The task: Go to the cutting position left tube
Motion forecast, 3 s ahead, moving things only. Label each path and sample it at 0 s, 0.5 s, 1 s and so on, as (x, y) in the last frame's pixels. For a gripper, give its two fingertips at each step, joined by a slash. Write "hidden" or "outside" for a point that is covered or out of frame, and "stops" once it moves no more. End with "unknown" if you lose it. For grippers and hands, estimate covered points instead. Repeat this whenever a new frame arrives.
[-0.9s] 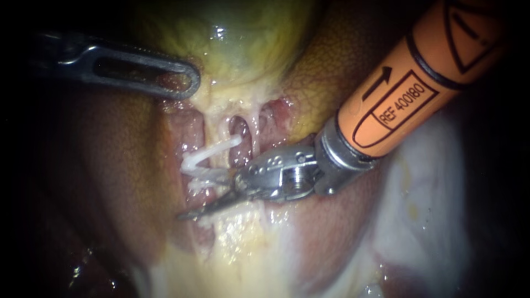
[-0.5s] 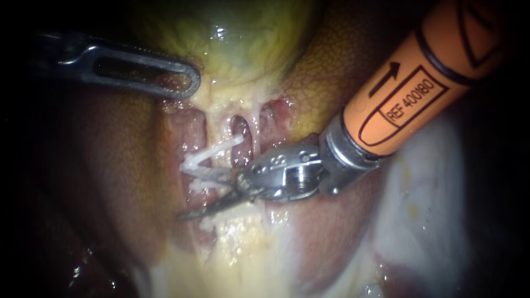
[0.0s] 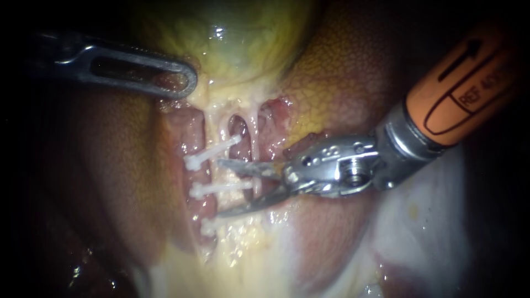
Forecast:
right gripper (scissors): (218, 162)/(217, 215) (236, 155)/(235, 205) (231, 148)/(235, 191) (214, 156)/(218, 194) (190, 158)/(201, 197) (166, 158)/(184, 198) (146, 158)/(170, 199)

